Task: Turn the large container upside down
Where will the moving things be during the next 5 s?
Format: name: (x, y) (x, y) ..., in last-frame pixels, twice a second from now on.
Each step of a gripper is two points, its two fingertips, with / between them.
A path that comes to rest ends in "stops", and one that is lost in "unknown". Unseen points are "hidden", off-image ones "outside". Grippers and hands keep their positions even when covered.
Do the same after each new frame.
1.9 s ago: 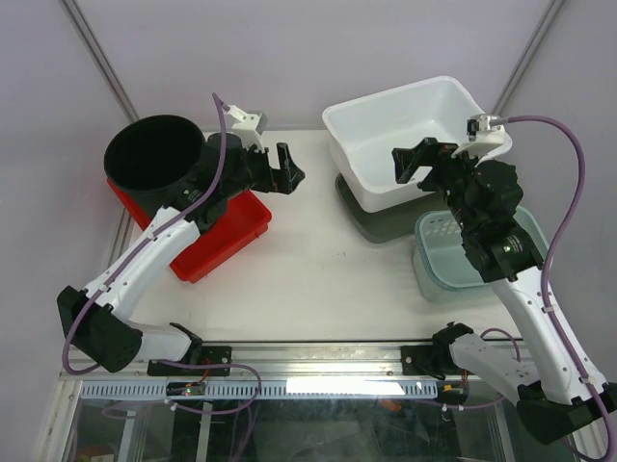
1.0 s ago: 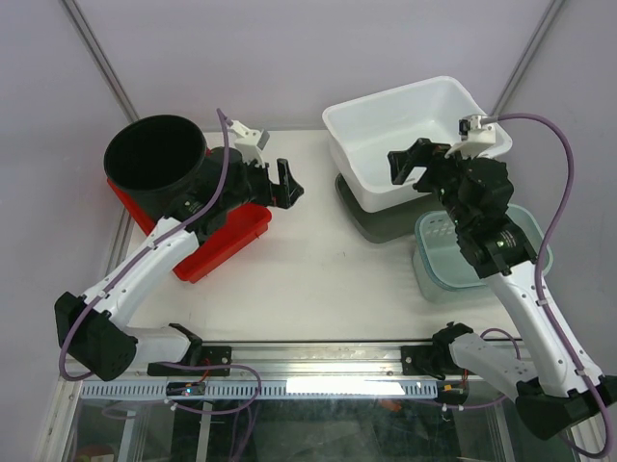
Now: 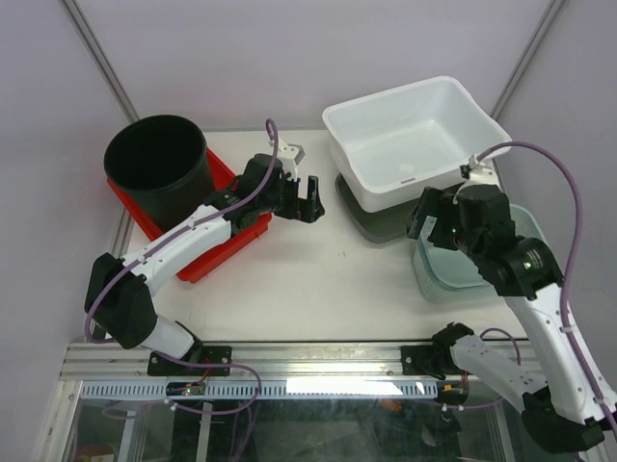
pale green perforated basket: (478, 253) (478, 253) (478, 253) (478, 253) (478, 253) (480, 252) (484, 252) (481, 253) (470, 256) (427, 247) (331, 230)
dark grey tray: (401, 194) (401, 194) (401, 194) (401, 194) (401, 194) (401, 194) (401, 194) (401, 194) (401, 194) (400, 194) (391, 184)
robot's left gripper: (293, 203)/(323, 210) (299, 203)/(328, 210) (299, 202)/(328, 209) (300, 200)/(329, 207) (298, 199)/(327, 206) (285, 193)/(316, 195) (287, 196)/(317, 197) (293, 201)/(322, 204) (295, 205)/(323, 207) (288, 194)/(316, 196) (275, 160)/(304, 159)
robot's right gripper: (407, 220)/(444, 228) (446, 215)/(484, 231) (470, 188)/(509, 207) (488, 199)/(522, 222) (467, 189)/(498, 211) (384, 238)/(418, 243) (403, 235)/(437, 242) (414, 253)/(432, 254) (400, 262)/(419, 263) (380, 247)/(385, 248) (336, 216)/(338, 219)

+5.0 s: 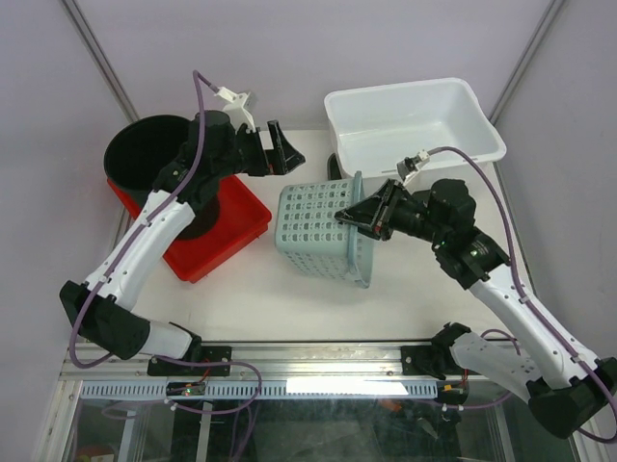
pale green perforated basket: (325, 229) (297, 242) (299, 245) (311, 238) (318, 243) (325, 254) (330, 256) (343, 262) (356, 265) (362, 266) (379, 268)
robot's left gripper: (275, 159)/(304, 158) (269, 156)/(299, 156) (269, 157)/(299, 156) (275, 161)/(304, 160) (279, 165)/(307, 164) (280, 172)/(308, 171) (272, 185)/(302, 185) (278, 223)/(306, 222) (314, 235)/(342, 235) (285, 196)/(314, 193) (247, 176)/(279, 166)
robot's right gripper: (336, 215)/(337, 218) (322, 222)/(321, 226) (324, 225)/(322, 228) (369, 229)/(367, 233) (370, 256)/(373, 267) (379, 261)/(392, 276) (400, 249)/(418, 263) (417, 232)/(438, 245) (423, 226)/(448, 235) (369, 241)/(388, 238) (310, 234)/(317, 231)

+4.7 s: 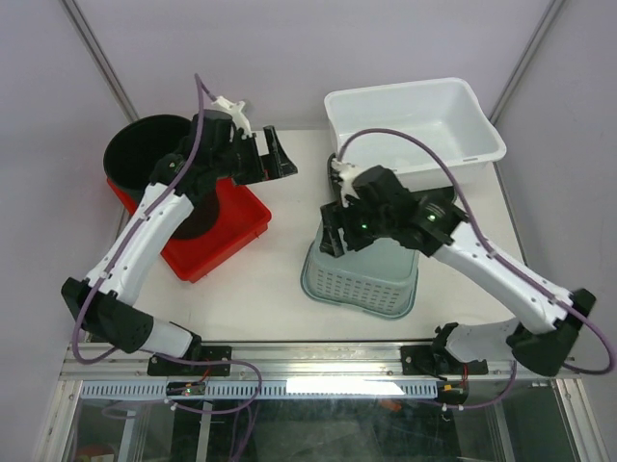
pale green perforated basket: (362, 266) (393, 269) (424, 273) (439, 274) (460, 274) (479, 273) (481, 272) (482, 271) (485, 270) (485, 270) (494, 259)
robot's left gripper: (266, 176)/(296, 170) (245, 180)/(276, 169) (270, 192)/(300, 185) (287, 203)/(317, 200) (288, 204)/(318, 202) (293, 207)/(323, 205) (296, 210)/(325, 210) (296, 219)/(325, 218) stops
robot's right gripper: (323, 246)/(344, 236) (298, 228)/(298, 228) (388, 216)/(388, 216) (365, 245)/(371, 244) (397, 245)/(407, 248) (417, 227)/(431, 232) (386, 256)/(403, 259) (395, 263)/(415, 268) (406, 239)/(428, 245) (400, 262)/(422, 266) (424, 246)/(447, 253)

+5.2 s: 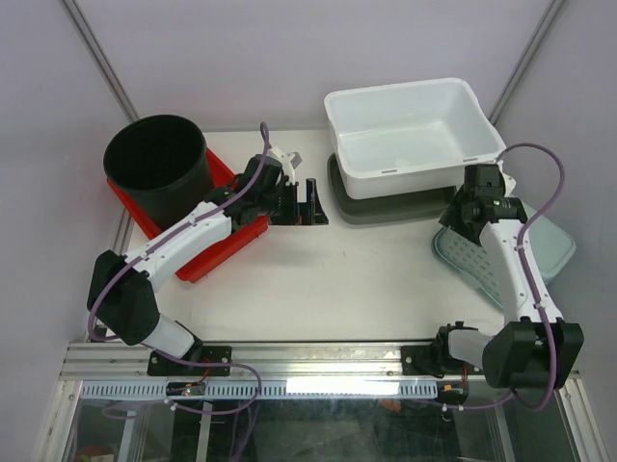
pale green perforated basket: (501, 250) (499, 248) (499, 248) (499, 248) (499, 248) (499, 248) (499, 248) (500, 258) (499, 266) stops
robot's left gripper: (299, 221)/(327, 221) (299, 221)/(327, 220) (299, 221)/(327, 220) (299, 220)/(328, 219) (304, 220)/(331, 220) (305, 217)/(332, 218) (310, 220)/(338, 221) (315, 224)/(342, 227) (316, 226)/(343, 229) (314, 222)/(341, 225) (311, 219)/(340, 218)
robot's right gripper: (449, 225)/(470, 236) (442, 222)/(464, 231) (433, 223)/(454, 231) (444, 220)/(464, 229) (513, 215)/(531, 231) (536, 240)/(552, 263) (542, 254)/(554, 283) (547, 280)/(551, 309) (531, 285)/(535, 312) (475, 213)/(486, 225) (404, 227)/(415, 230)

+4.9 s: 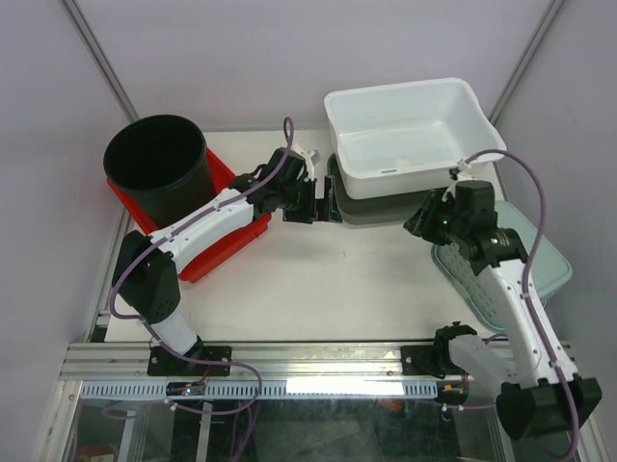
large white tub: (412, 139) (412, 139) (412, 139) (412, 139) (412, 139) (412, 139) (412, 139) (404, 138) (402, 149) (386, 155) (331, 153)
pale green perforated basket: (499, 266) (508, 263) (516, 259) stops
robot's left gripper: (312, 220)/(341, 220) (306, 215)/(335, 212) (307, 210)/(336, 207) (304, 180)/(335, 178) (344, 140)/(374, 157) (376, 148)/(400, 171) (382, 169)/(398, 187) (391, 178)/(396, 183) (393, 173)/(398, 179) (370, 140)/(376, 143) (293, 139)/(299, 138)
robot's right gripper: (408, 224)/(417, 227) (436, 229)/(448, 234) (469, 216)/(481, 222) (458, 192)/(485, 207) (440, 188)/(468, 204) (472, 188)/(502, 213) (466, 195)/(495, 220) (465, 198)/(494, 223) (465, 199)/(493, 224) (452, 202)/(479, 225) (421, 213)/(446, 232)

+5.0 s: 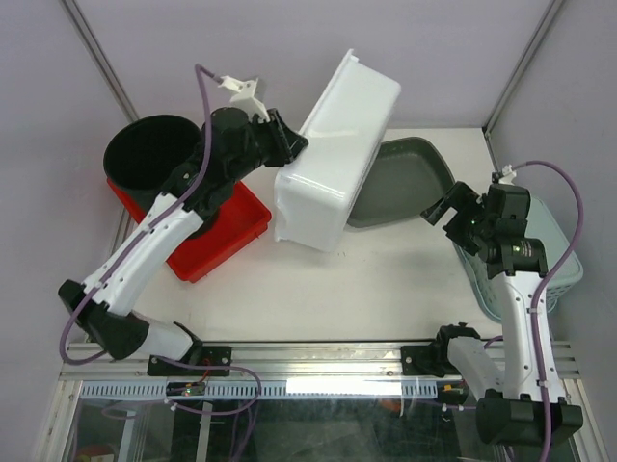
large white tub: (335, 154) (296, 145) (280, 151) (270, 169) (270, 177) stops
dark grey tray: (390, 182) (390, 182) (390, 182) (394, 193) (398, 204) (399, 205) (399, 205) (399, 205) (399, 205) (402, 196) (377, 189)
robot's left gripper: (299, 139)/(305, 138) (264, 147)/(269, 145) (247, 154)/(252, 150) (235, 170)/(239, 167) (232, 176)/(236, 173) (234, 173)/(238, 170) (232, 179)/(236, 176) stops
robot's right gripper: (423, 213)/(449, 233) (378, 216)/(405, 228) (363, 198)/(386, 209) (347, 219)/(369, 227) (365, 224)/(392, 234) (352, 160)/(374, 174) (351, 177)/(370, 191) (349, 178)/(367, 191) (351, 180)/(365, 191) (356, 184)/(356, 184) (341, 169)/(342, 170)

